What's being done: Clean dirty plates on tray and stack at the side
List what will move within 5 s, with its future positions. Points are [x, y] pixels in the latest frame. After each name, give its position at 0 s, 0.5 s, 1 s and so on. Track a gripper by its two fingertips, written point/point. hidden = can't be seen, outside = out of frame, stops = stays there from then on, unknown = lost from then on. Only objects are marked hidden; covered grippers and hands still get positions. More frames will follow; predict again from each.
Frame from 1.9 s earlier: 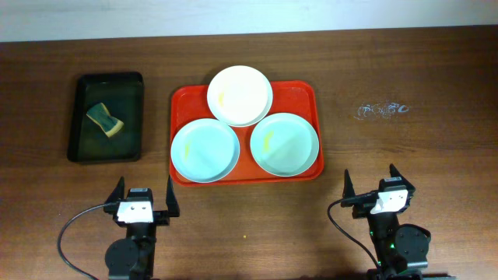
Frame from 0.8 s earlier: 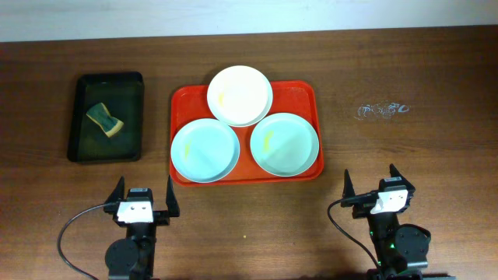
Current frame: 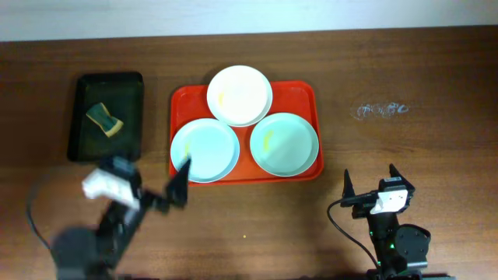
green and yellow sponge: [104, 120] [104, 120] [104, 120] [105, 122] [106, 129] [104, 131] [104, 129] [107, 118] [110, 108] [133, 79] [207, 156]
robot's left gripper: [136, 133]/[184, 152] [59, 101]/[91, 75] [91, 126]/[109, 105] [89, 136]/[113, 112] [99, 141]/[122, 120] [82, 135]/[105, 116] [90, 138]/[115, 115] [88, 137]/[112, 114] [100, 98]/[100, 98] [136, 82]/[136, 82] [186, 153]/[217, 146]

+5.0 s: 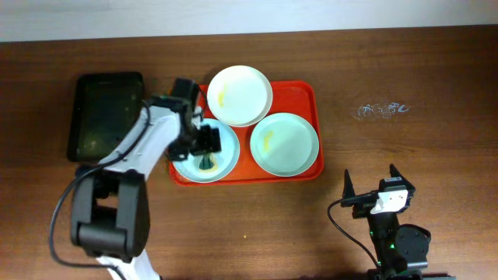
green and yellow sponge: [207, 156] [208, 155] [210, 155] [212, 154] [215, 154] [212, 154] [209, 153] [206, 152] [204, 146] [202, 141] hidden
robot's left gripper: [186, 153]/[217, 146] [161, 152]/[198, 144] [161, 156]/[198, 146] [161, 156]/[198, 145] [161, 154]/[198, 143] [163, 156]/[199, 145] [163, 154]/[199, 144] [194, 151]/[210, 146] [169, 147]/[169, 147] [175, 141]/[175, 141] [187, 151]/[187, 151]
robot's right gripper: [348, 171]/[390, 166] [315, 192]/[347, 167] [296, 116]/[321, 108] [227, 142]/[237, 140] [234, 136]/[248, 131] [233, 142]/[246, 138] [239, 152]/[245, 151] [233, 147]/[239, 145] stops

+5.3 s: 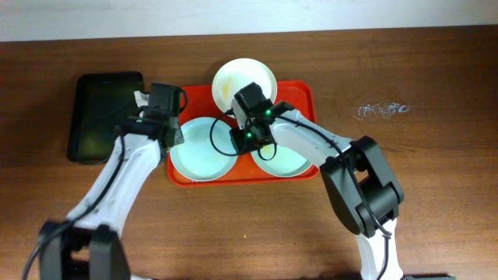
light blue plate: [204, 149] [205, 151] [215, 133] [225, 116] [249, 100] [322, 97] [360, 110] stops
white plate: [244, 89] [244, 89] [244, 89] [244, 89] [244, 89] [244, 89] [242, 89] [230, 99] [213, 132] [207, 139] [206, 139]
robot's left gripper: [153, 132]/[153, 132] [126, 146]/[126, 146] [127, 146]/[127, 146] [128, 146]/[128, 146] [129, 146]/[129, 146] [129, 146]/[129, 146] [131, 144]/[131, 144] [132, 144]/[132, 144] [132, 143]/[132, 143] [97, 113]/[97, 113] [96, 132]/[111, 119]
robot's right gripper: [237, 148]/[239, 147] [238, 131]/[248, 128] [231, 149]/[240, 146] [240, 101]/[240, 101] [232, 108]/[232, 108] [383, 103]/[383, 104] [329, 57]/[362, 63] [258, 108]/[258, 108] [239, 122]/[239, 122] [236, 129]/[236, 129] [236, 129]/[236, 129]

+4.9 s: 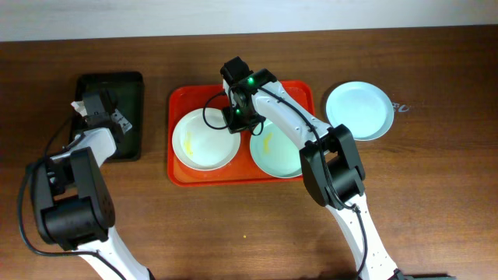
green and yellow sponge: hidden hidden [135, 106] [160, 118] [201, 139] [201, 140] [195, 138] [188, 133] [163, 140] [138, 153] [128, 159]
white plate: [206, 139] [206, 139] [204, 139] [203, 138] [203, 138] [203, 138] [203, 138] [203, 138] [207, 130] [220, 108] [246, 94]
robot's left gripper: [103, 128]/[107, 124] [104, 126]/[104, 126] [99, 120]/[99, 120] [199, 128]/[200, 128] [181, 131]/[194, 126] [192, 138]/[202, 135] [171, 138]/[171, 138] [189, 134]/[189, 134] [147, 133]/[147, 133] [116, 154]/[116, 154] [117, 154]/[117, 154]
robot's right gripper: [236, 129]/[236, 129] [235, 129]/[235, 129] [234, 128]/[234, 128] [233, 129]/[233, 129] [233, 129]/[234, 129] [233, 129]/[234, 129] [233, 129]/[234, 129] [233, 128]/[233, 128] [235, 130]/[235, 130] [233, 82]/[233, 82] [229, 83]/[229, 83]

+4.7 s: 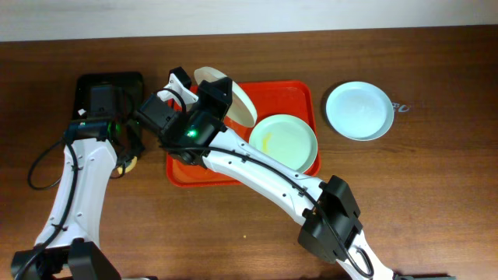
green and yellow sponge: [127, 159] [128, 159] [129, 159] [130, 158] [131, 158] [131, 158] [131, 158] [131, 158] [131, 158] [161, 148] [205, 132]
white plate: [226, 97] [263, 92] [298, 97] [333, 103] [360, 109] stops
pale green plate: [283, 146] [283, 146] [283, 146] [283, 146] [283, 146] [283, 146] [283, 146] [283, 146] [270, 143] [247, 138] [241, 138]
robot's left gripper: [117, 154]/[117, 154] [118, 155]/[118, 155] [119, 155]/[119, 155] [119, 154]/[119, 154] [121, 154]/[121, 154] [121, 154]/[121, 154] [121, 153]/[121, 153] [121, 153]/[121, 153] [121, 153]/[121, 153] [145, 148]/[145, 148] [177, 123]/[177, 123]
robot's right gripper: [229, 80]/[229, 79] [277, 86]/[278, 86] [387, 115]/[387, 115] [373, 78]/[401, 89] [298, 146]/[322, 155] [293, 155]/[316, 162] [296, 155]/[316, 162] [298, 154]/[321, 162] [287, 149]/[306, 155] [267, 132]/[285, 130] [270, 132]/[270, 132]

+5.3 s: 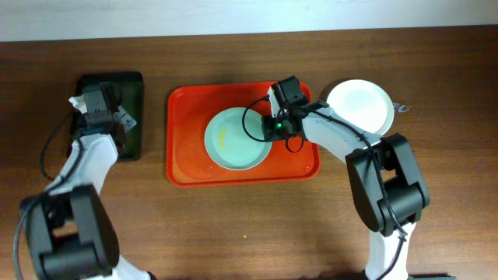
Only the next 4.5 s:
green and yellow sponge: hidden hidden [152, 111] [227, 140] [212, 134] [200, 142] hidden [115, 130] stops
pale green plate: [238, 138] [237, 139] [232, 142] [228, 145] [225, 145] [222, 145] [226, 146] [231, 148] hidden [278, 97]
robot's left gripper: [108, 122]/[108, 122] [98, 136]/[98, 136] [163, 110]/[163, 110] [217, 143]/[217, 143] [218, 127]/[218, 127] [176, 125]/[176, 125] [106, 120]/[106, 120] [67, 132]/[100, 106] [71, 139]/[104, 112] [71, 139]/[104, 112]
robot's right gripper: [268, 131]/[269, 131] [268, 130]/[268, 130] [259, 134]/[259, 134] [258, 136]/[258, 136] [256, 136]/[256, 136] [255, 135]/[255, 135] [255, 135]/[255, 135] [262, 134]/[262, 134] [268, 88]/[268, 87] [271, 98]/[271, 98]

